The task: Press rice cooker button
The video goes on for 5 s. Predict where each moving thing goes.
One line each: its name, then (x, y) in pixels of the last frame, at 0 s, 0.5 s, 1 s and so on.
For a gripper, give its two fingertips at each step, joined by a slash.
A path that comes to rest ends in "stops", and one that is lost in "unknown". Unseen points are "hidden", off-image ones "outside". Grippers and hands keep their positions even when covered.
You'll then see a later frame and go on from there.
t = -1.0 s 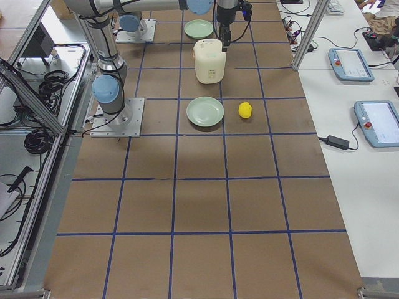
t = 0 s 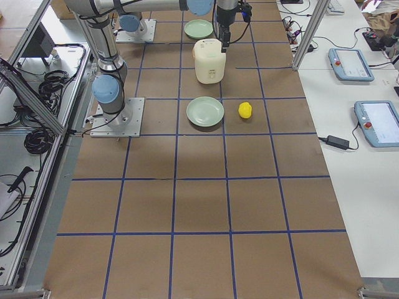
black robot gripper: (224, 53)/(224, 51) (224, 53)/(224, 51) (223, 51)/(223, 49) (221, 49)/(221, 47) (220, 47)/(220, 45) (218, 50)/(218, 48) (216, 52)/(216, 50) (216, 52)/(216, 51) (215, 53)/(215, 52) (214, 54)/(214, 53) (213, 57)/(213, 55)

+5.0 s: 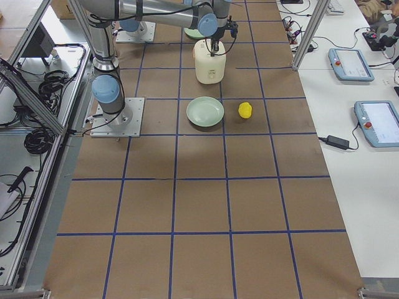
black robot gripper: (213, 57)/(213, 55) (213, 56)/(213, 54) (218, 54)/(218, 52) (223, 53)/(223, 51) (225, 54)/(225, 52) (225, 56)/(225, 55) stops

